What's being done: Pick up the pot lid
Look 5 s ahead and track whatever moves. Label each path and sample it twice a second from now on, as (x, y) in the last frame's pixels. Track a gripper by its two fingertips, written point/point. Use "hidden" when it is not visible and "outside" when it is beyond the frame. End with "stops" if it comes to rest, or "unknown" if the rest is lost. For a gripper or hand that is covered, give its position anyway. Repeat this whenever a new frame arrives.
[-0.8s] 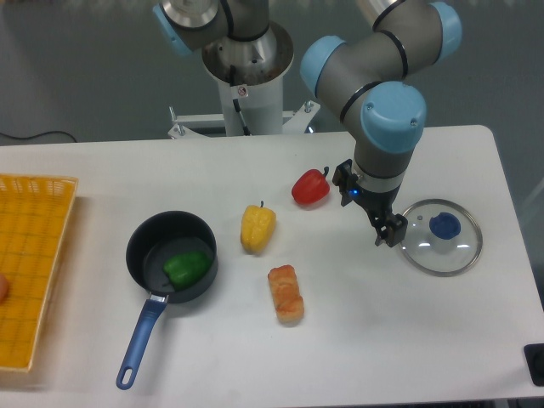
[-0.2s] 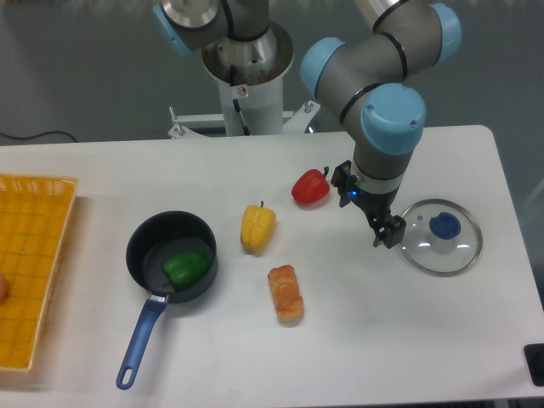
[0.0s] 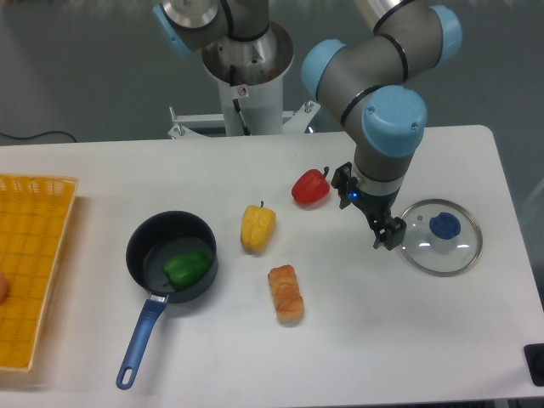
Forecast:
gripper: (377, 244)/(346, 208) (390, 246)/(358, 211) (421, 240)/(391, 205) (439, 228)/(411, 193) (451, 233)/(422, 198) (459, 241)/(429, 207) (460, 246)/(431, 212) (460, 245)/(430, 211) stops

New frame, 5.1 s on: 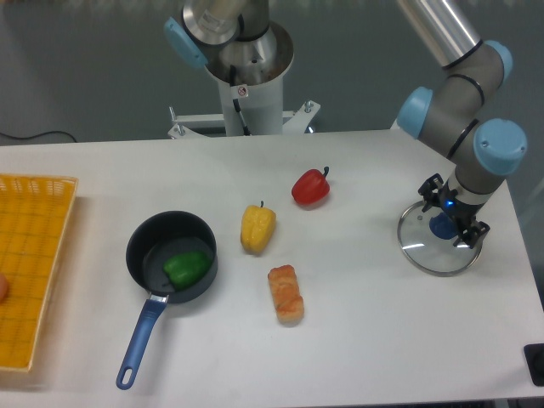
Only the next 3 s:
glass pot lid with blue knob: (440, 237) (440, 237) (440, 236) (440, 236) (440, 235) (442, 231) (434, 222)
gripper: (457, 242)/(428, 211) (453, 242)/(429, 216) (451, 240)/(431, 219) (450, 240)/(431, 219) (450, 239)/(432, 219) (451, 236)/(434, 218) (444, 227)/(427, 208)

